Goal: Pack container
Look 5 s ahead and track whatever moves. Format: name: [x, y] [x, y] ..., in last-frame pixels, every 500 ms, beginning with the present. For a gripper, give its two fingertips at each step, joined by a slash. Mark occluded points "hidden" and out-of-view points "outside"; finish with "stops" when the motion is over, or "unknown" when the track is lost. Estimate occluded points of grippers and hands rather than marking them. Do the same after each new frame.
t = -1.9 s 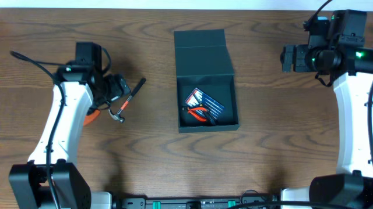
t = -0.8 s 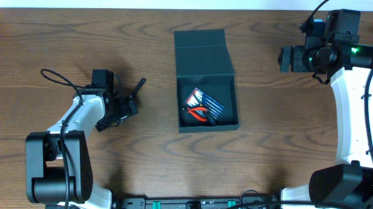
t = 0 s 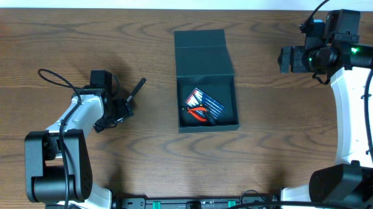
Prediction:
small hammer with black and orange handle: [128, 100] [128, 100] [129, 101] [130, 102] [134, 98] [139, 89] [148, 82] [176, 91] [203, 100] [210, 102] [207, 102]
robot's left gripper: [106, 124]/[127, 114] [106, 124]/[122, 116] [110, 121]/[118, 117] [113, 119]/[115, 118] [113, 120]/[115, 118] [109, 115]/[112, 114] [126, 88]/[130, 88] [171, 95]/[174, 97] [188, 97]/[190, 99] [184, 98]/[186, 100] [177, 94]/[188, 100]
robot's right gripper: [279, 60]/[310, 59] [279, 60]/[310, 59] [279, 60]/[310, 59] [279, 60]/[310, 59] [279, 61]/[310, 60] [279, 61]/[310, 60] [279, 61]/[310, 61] [286, 59]/[318, 61] [292, 60]/[324, 64] stops

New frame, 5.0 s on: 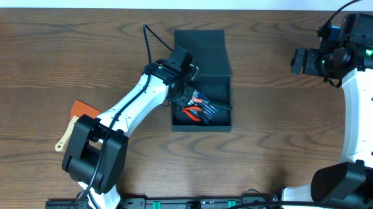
small hammer with black and orange handle: [207, 102] [200, 98] [197, 90] stops
robot's left gripper: [177, 94]/[188, 100] [175, 93]/[189, 101] [123, 70]/[151, 77] [50, 102]/[82, 100] [57, 125]/[88, 127] [56, 125]/[84, 131] [51, 130]/[79, 135] [57, 132]/[82, 138] [54, 132]/[79, 138] [58, 133]/[80, 139] [61, 133]/[76, 137]

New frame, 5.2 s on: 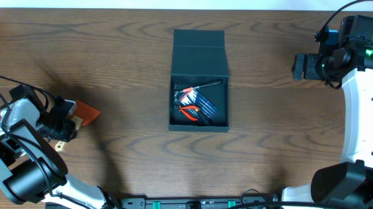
orange scraper with wooden handle: [77, 125] [75, 124] [75, 123] [110, 104] [145, 84] [180, 65] [203, 95] [200, 95] [197, 95] [196, 98] [195, 101]
robot's left gripper: [63, 133]/[74, 136] [67, 134]/[71, 135] [68, 133]/[71, 133] [71, 117]/[73, 117] [94, 82]/[97, 83] [172, 77]/[174, 78] [193, 99]/[194, 101] [192, 102]/[193, 103] [185, 100]/[186, 102] [183, 104]/[185, 105] [176, 99]/[188, 112]

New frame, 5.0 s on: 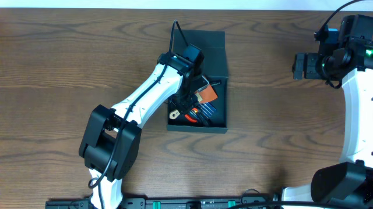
small hammer with black and orange handle: [196, 89] [196, 89] [196, 89] [196, 89] [196, 89] [196, 89] [196, 89] [196, 89] [197, 89] [199, 91] [210, 100]
orange scraper with wooden handle: [195, 102] [195, 99] [195, 98] [195, 98] [195, 98] [195, 98] [195, 99] [195, 99] [195, 98] [197, 100] [206, 110]
dark box with hinged lid: [198, 82] [198, 82] [198, 82] [198, 82] [198, 82] [198, 82] [198, 82] [198, 82] [198, 82] [201, 84] [214, 94]
red-handled pliers: [186, 114] [186, 114] [186, 114] [186, 114] [186, 114] [186, 114] [186, 114] [186, 114] [187, 114] [188, 116] [196, 124]
blue screwdriver set pack: [197, 105] [197, 105] [197, 105] [197, 105] [197, 105] [197, 105] [197, 105] [197, 105] [197, 105] [199, 107] [207, 116]
robot's left gripper: [176, 99]/[188, 113] [173, 82]/[187, 99] [174, 69]/[192, 84] [174, 60]/[192, 74] [171, 65]/[188, 77] [177, 70]/[194, 84] [188, 79]/[203, 94] [184, 76]/[200, 91] [172, 68]/[189, 81] [176, 73]/[192, 87] [189, 79]/[203, 95]

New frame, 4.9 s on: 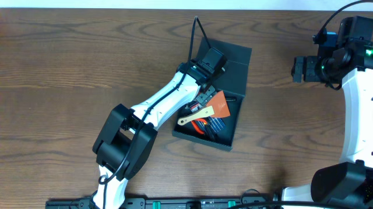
robot's left gripper: [190, 79]/[204, 95] [180, 73]/[192, 88] [196, 82]/[198, 84] [202, 90]/[203, 90] [207, 99]/[207, 99] [213, 106]/[214, 106] [207, 101]/[214, 110] [174, 77]/[186, 84] [163, 76]/[164, 76] [168, 76]/[168, 76] [169, 75]/[169, 75]
robot's right gripper: [292, 72]/[325, 73] [292, 72]/[325, 73] [292, 72]/[325, 73] [292, 72]/[325, 73] [292, 72]/[325, 73] [290, 74]/[321, 76] [284, 85]/[314, 87] [295, 86]/[295, 86] [266, 101]/[266, 101] [251, 98]/[251, 98] [242, 87]/[242, 87]

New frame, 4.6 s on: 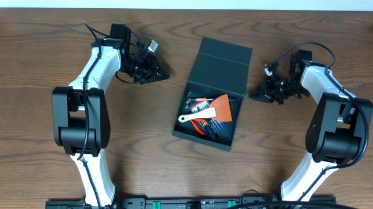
orange scraper with wooden handle: [207, 111] [207, 107] [207, 104] stops
dark box with hinged lid: [214, 94] [211, 90] [208, 86] [208, 86] [208, 86] [208, 86] [208, 86] [208, 86] [208, 85] [209, 83] [210, 78]
robot's left gripper: [168, 77]/[169, 76] [169, 74]/[169, 74] [169, 72]/[169, 72] [171, 79]/[171, 79] [175, 71]/[175, 71] [180, 68]/[180, 68] [179, 69]/[179, 69] [177, 70]/[177, 70] [184, 74]/[184, 74] [191, 70]/[191, 69] [191, 68]/[191, 68]
robot's right gripper: [249, 95]/[249, 95] [241, 84]/[241, 84] [234, 78]/[235, 79] [238, 77]/[238, 77] [232, 78]/[232, 78] [229, 75]/[229, 75] stops

